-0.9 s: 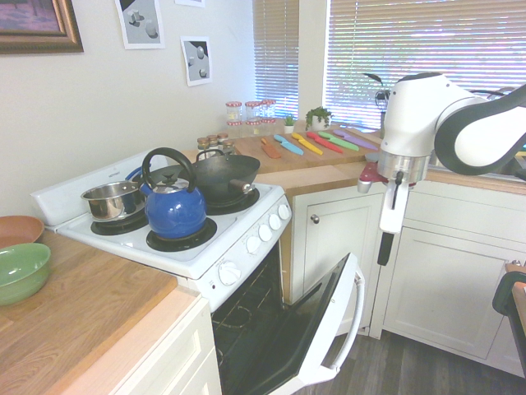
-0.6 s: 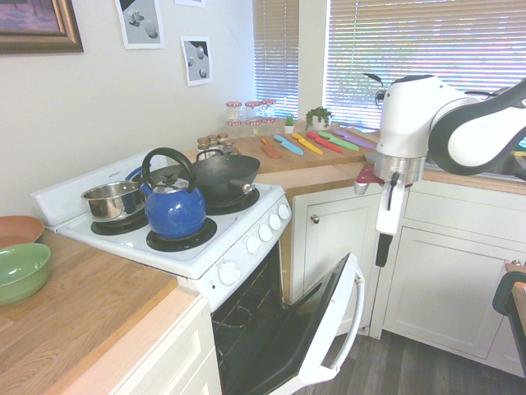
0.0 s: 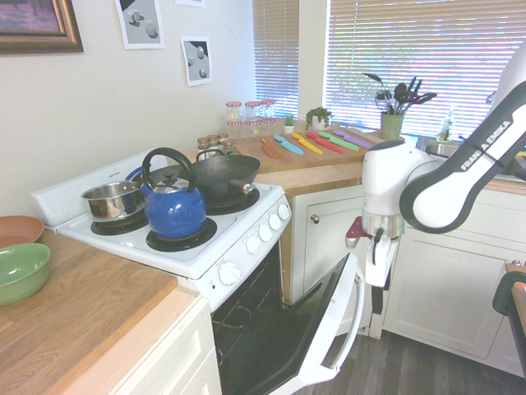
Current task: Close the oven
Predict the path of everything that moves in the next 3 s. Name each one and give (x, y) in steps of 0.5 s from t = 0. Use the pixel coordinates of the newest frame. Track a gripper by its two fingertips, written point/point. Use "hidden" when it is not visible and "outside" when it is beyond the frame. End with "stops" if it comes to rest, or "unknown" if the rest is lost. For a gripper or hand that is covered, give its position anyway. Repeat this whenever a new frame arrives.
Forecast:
white oven door: (298, 339) (298, 339) (298, 339) (293, 339) (277, 337) (262, 335) (256, 333)
robot gripper: (377, 314)/(385, 290) (362, 327)/(371, 302) (346, 340)/(357, 314) (331, 345)/(343, 320) (302, 335)/(315, 310) (276, 318)/(290, 295) (264, 309)/(279, 285)

